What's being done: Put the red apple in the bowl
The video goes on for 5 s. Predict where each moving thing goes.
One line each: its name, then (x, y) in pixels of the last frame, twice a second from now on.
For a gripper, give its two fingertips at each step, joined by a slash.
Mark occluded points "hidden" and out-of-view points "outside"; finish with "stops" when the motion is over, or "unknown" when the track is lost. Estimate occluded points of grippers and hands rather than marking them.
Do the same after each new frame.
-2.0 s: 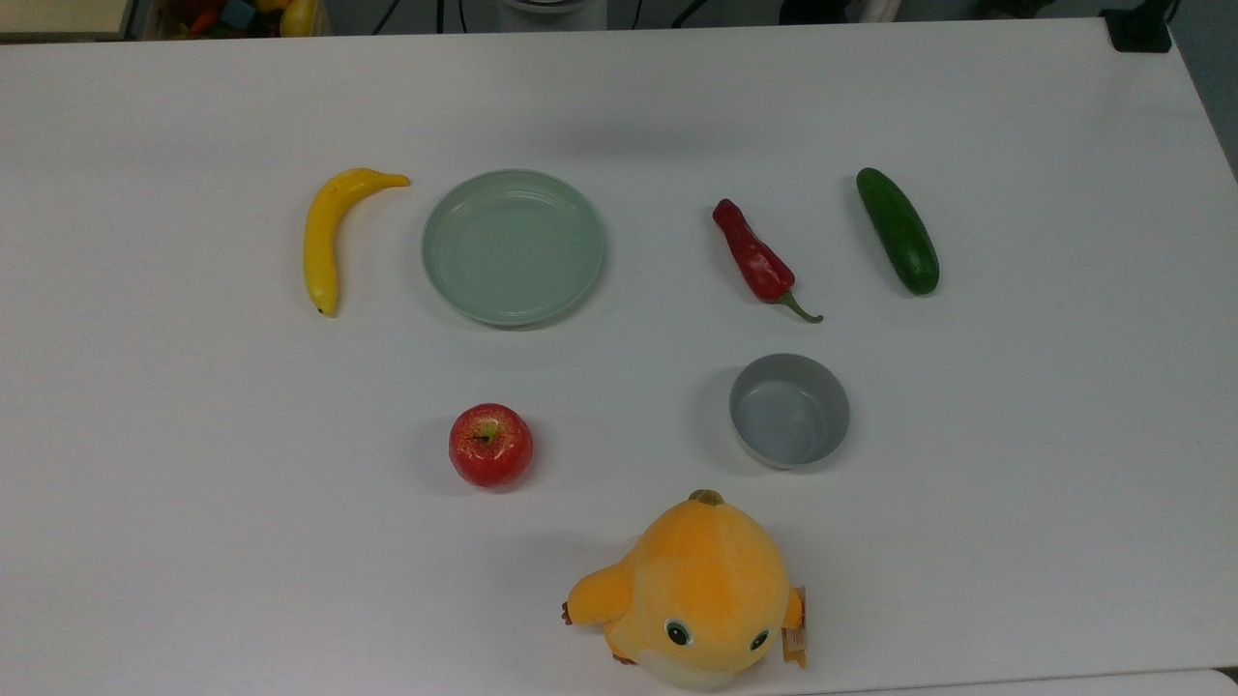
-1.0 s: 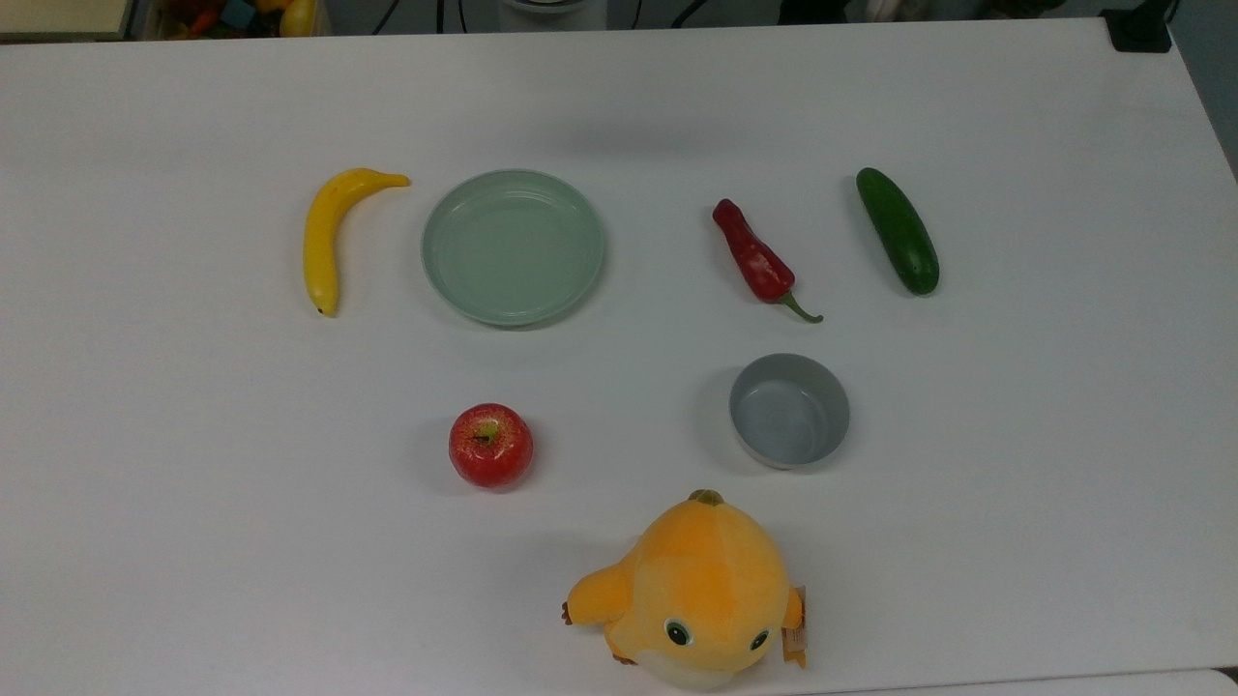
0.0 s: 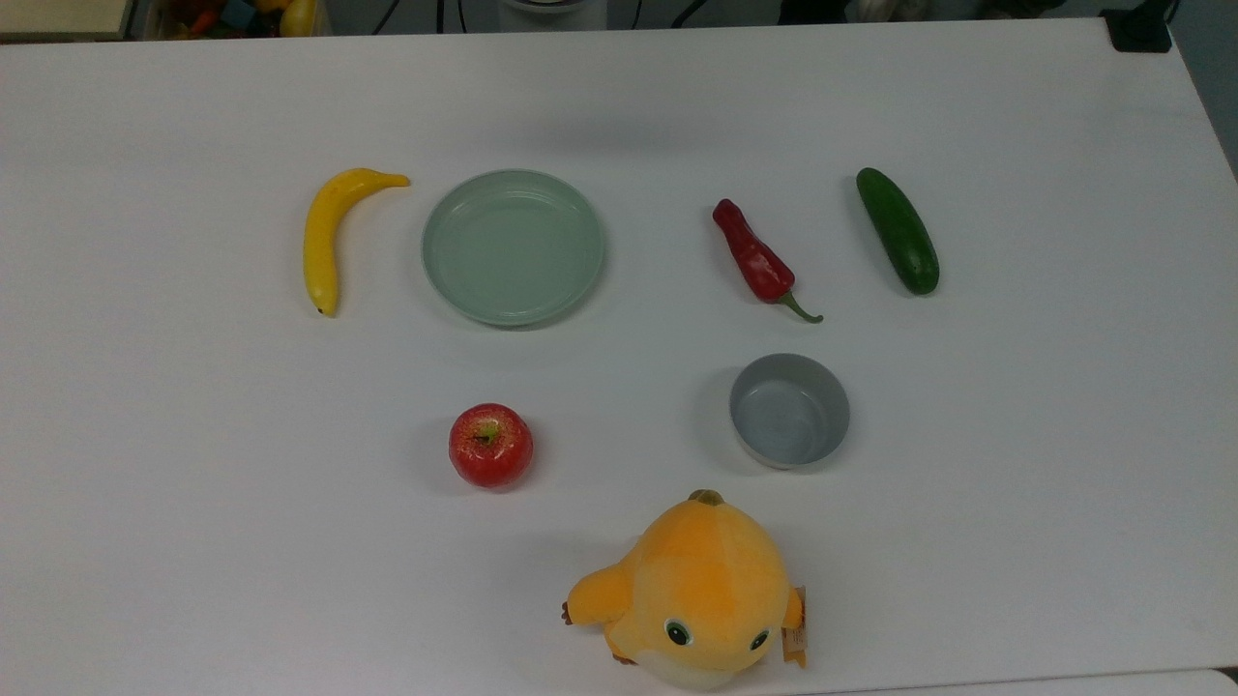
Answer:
gripper: outside (356, 68)/(469, 66) (373, 190)/(481, 189) (389, 289)/(491, 290) (396, 384)/(494, 389) (412, 425)/(507, 429) (414, 432)/(507, 436) (428, 447)/(518, 454) (437, 448)/(526, 453) (452, 447)/(529, 450) (438, 436)/(520, 443)

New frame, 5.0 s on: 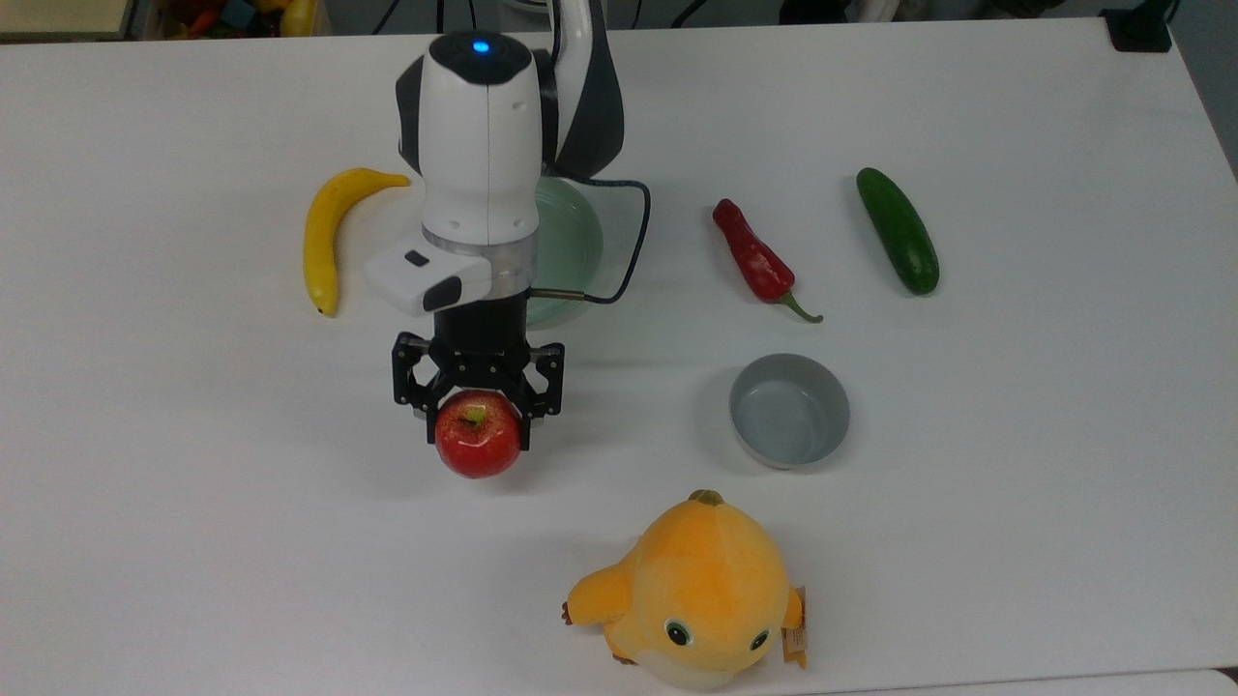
red apple: (478, 433) (474, 312) (567, 246) (675, 261) (743, 314) (780, 354) (793, 382) (791, 402) (782, 404) stops
gripper: (438, 436)/(519, 442) (429, 323)/(519, 340) (514, 254)/(605, 266) (636, 269)/(723, 268) (699, 323)/(781, 315) (736, 373)/(816, 359) (762, 395)/(837, 380) (747, 407)/(824, 395) (744, 407)/(833, 394) (678, 362)/(778, 366) (610, 136)/(716, 163)

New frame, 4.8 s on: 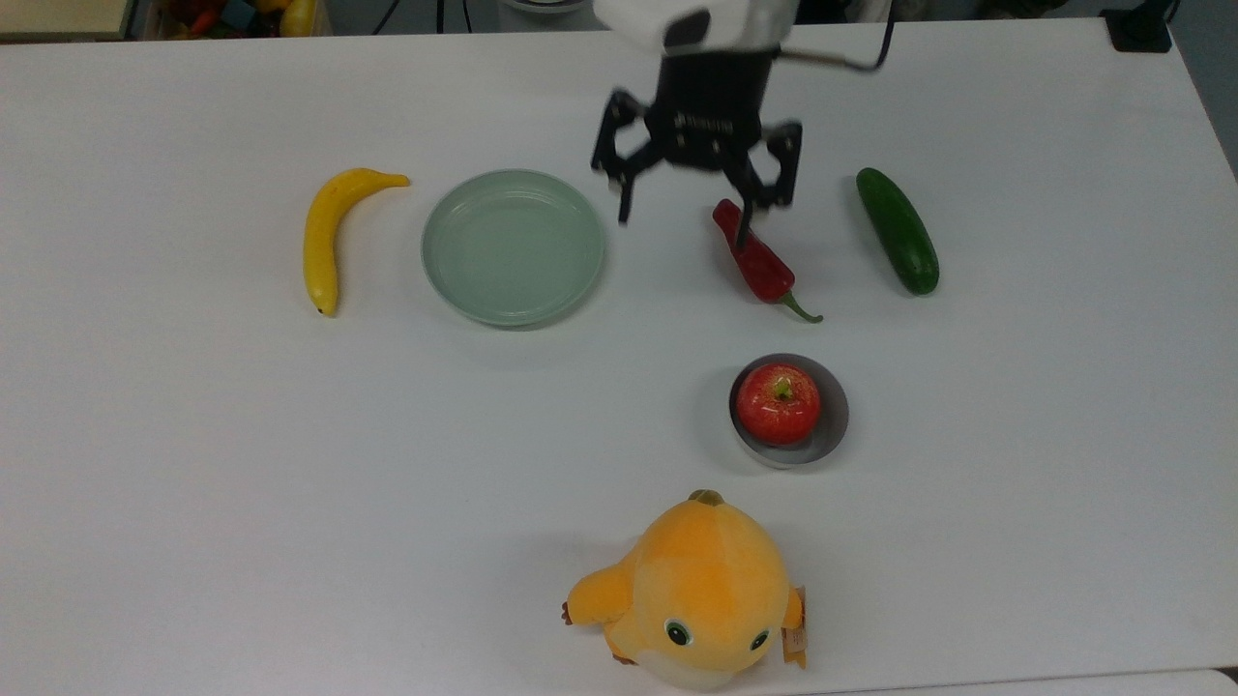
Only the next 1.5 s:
gripper: (629, 236)/(734, 258) outside/(658, 33) outside (465, 27)/(575, 29)

